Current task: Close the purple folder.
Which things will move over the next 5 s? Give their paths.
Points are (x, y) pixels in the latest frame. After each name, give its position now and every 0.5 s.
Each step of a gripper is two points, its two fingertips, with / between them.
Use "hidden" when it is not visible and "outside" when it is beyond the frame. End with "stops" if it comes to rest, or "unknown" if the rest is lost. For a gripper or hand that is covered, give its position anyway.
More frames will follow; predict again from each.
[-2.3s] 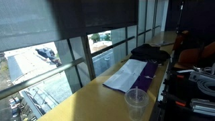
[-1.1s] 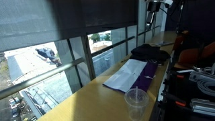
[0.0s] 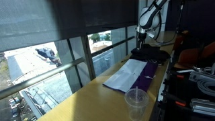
gripper: (140, 48)/(138, 51) (141, 54)/(138, 58) (140, 56)/(137, 60) (140, 57)/(137, 60) (139, 59)/(135, 62) (138, 60)/(135, 62) (136, 62)/(135, 62) (135, 61)/(135, 61) (135, 59)/(134, 61) (138, 58)/(134, 60) (137, 59)/(133, 60)

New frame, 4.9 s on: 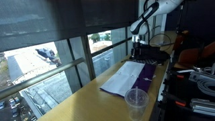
purple folder with white papers: (129, 79) (129, 79) (128, 81) (127, 82) (132, 77) (138, 69) (139, 60) (137, 62) (137, 59) (138, 58) (138, 60)
gripper: (138, 59)/(134, 60) (136, 61)/(133, 62) (134, 63)/(132, 64) (132, 64)/(132, 64) (132, 57)/(132, 57) (139, 47)/(139, 47) (136, 40)/(136, 40) (133, 44)/(133, 44) (132, 38)/(132, 38) (134, 40)/(134, 40) (134, 43)/(134, 43)

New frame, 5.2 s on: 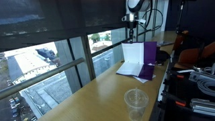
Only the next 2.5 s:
purple folder with white papers: (138, 61) (135, 69) (135, 71) stops
gripper: (131, 43)/(131, 43) (125, 41)/(125, 42) (128, 33)/(126, 35) (141, 24)/(136, 27) (150, 24)/(144, 25) (149, 22)/(144, 24)

